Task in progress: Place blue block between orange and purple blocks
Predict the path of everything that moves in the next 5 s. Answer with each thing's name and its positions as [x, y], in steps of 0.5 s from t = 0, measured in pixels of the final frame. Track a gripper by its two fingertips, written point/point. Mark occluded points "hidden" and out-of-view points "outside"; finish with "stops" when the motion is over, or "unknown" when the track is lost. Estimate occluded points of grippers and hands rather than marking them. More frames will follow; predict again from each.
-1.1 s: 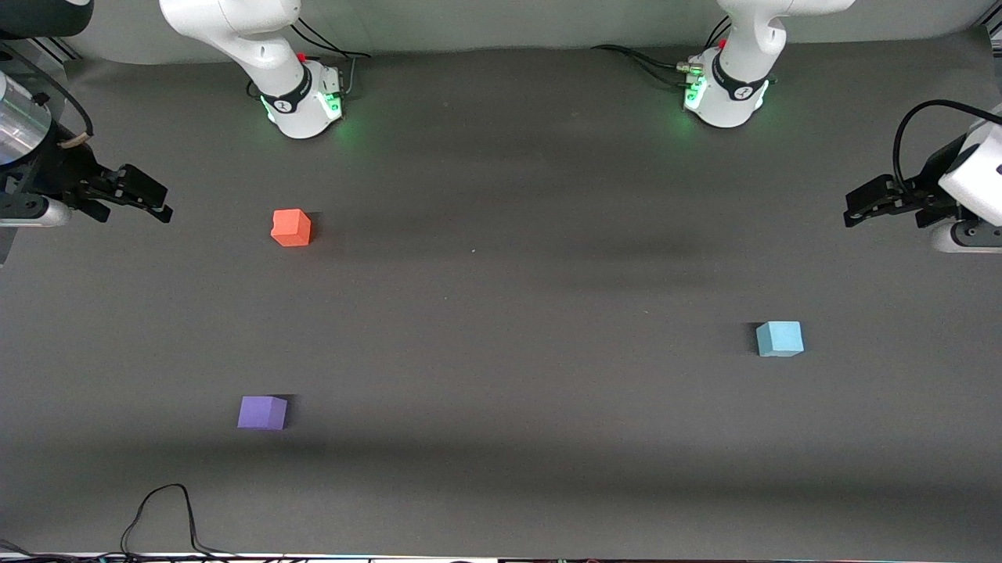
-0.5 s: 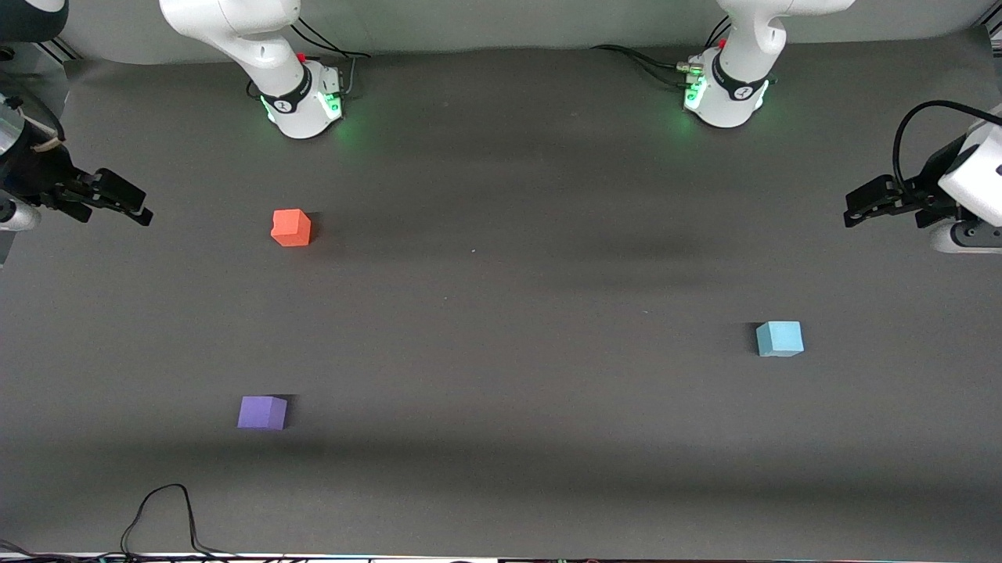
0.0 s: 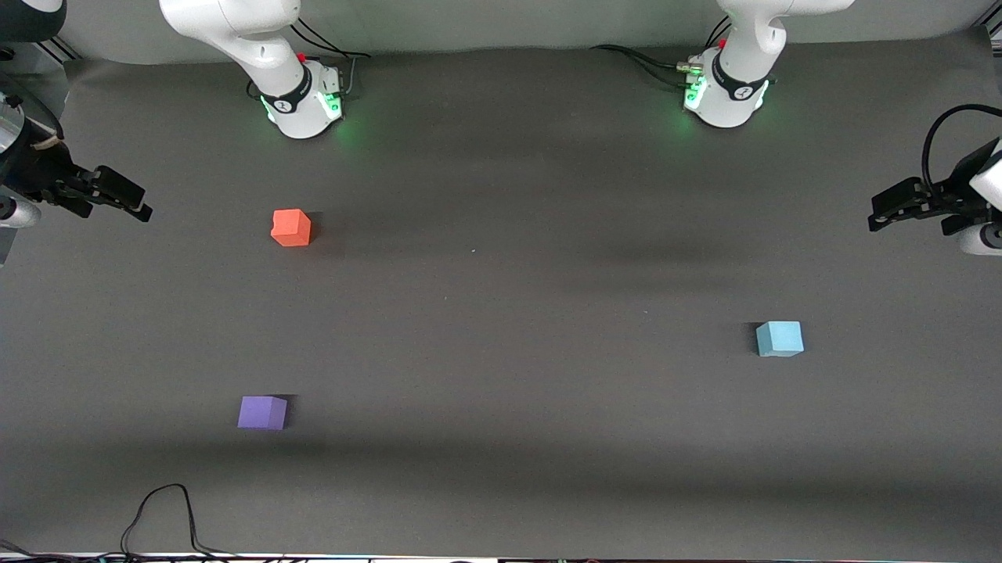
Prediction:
light blue block: [780, 338] [780, 338] [780, 338] [780, 338] [784, 339] [779, 337] [737, 317] hidden [478, 266] stops
robot's left gripper: [873, 225]/[941, 229] [850, 271]/[911, 274] [793, 326]/[842, 328] [765, 341]/[809, 342] [767, 342]/[794, 343] [787, 340]/[816, 341] [730, 323]/[763, 319] [537, 278]/[568, 274] [462, 262]/[487, 260] [459, 273]/[491, 271] [497, 305]/[543, 299]
robot's right gripper: [92, 213]/[147, 217] [94, 205]/[149, 209] [99, 203]/[152, 207] [99, 201]/[152, 205] [101, 203]/[154, 207] [100, 202]/[153, 206] [101, 203]/[154, 207] [104, 205]/[156, 209] [110, 211]/[162, 215] [117, 214]/[169, 217] [131, 214]/[183, 215]

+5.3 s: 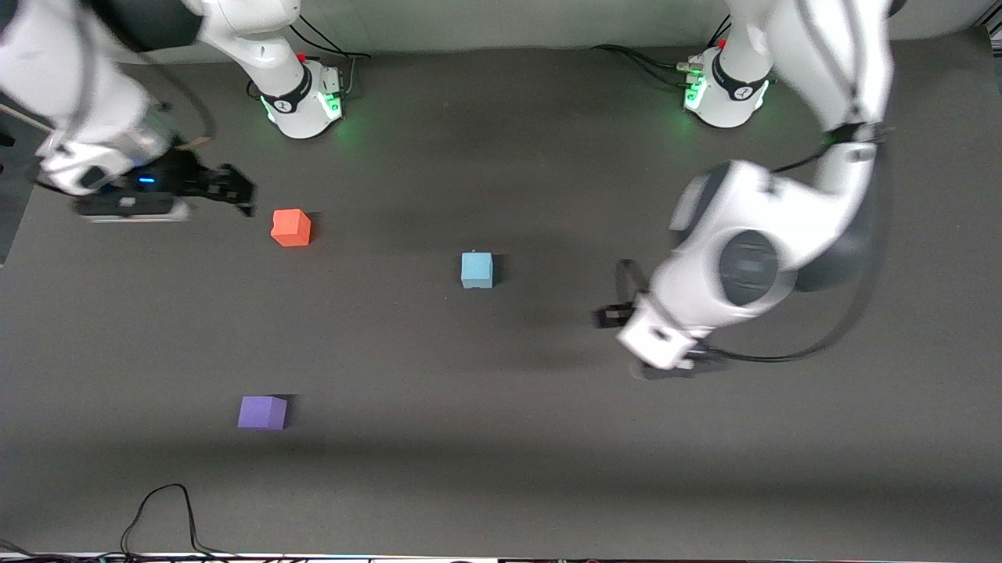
light blue block: [478, 269] [478, 269] [478, 269] [478, 269] [474, 271] [463, 276] [410, 287] [346, 300] [281, 314] stops
robot's left gripper: [606, 322]/[658, 315] [810, 303]/[867, 301] [877, 255]/[943, 252] [865, 242]/[933, 239] [863, 234]/[932, 232] [861, 234]/[930, 232] [860, 234]/[929, 232] [857, 234]/[926, 232] [856, 234]/[924, 232] [851, 233]/[918, 232] [848, 233]/[914, 232]
robot's right gripper: [192, 213]/[247, 212] [357, 231]/[407, 229] [431, 253]/[476, 254] [452, 260]/[493, 263] [455, 264]/[489, 266] [453, 272]/[479, 274] [351, 274]/[380, 275] [236, 292]/[263, 293] [255, 310]/[279, 309] [262, 311]/[285, 310] [246, 313]/[286, 312]

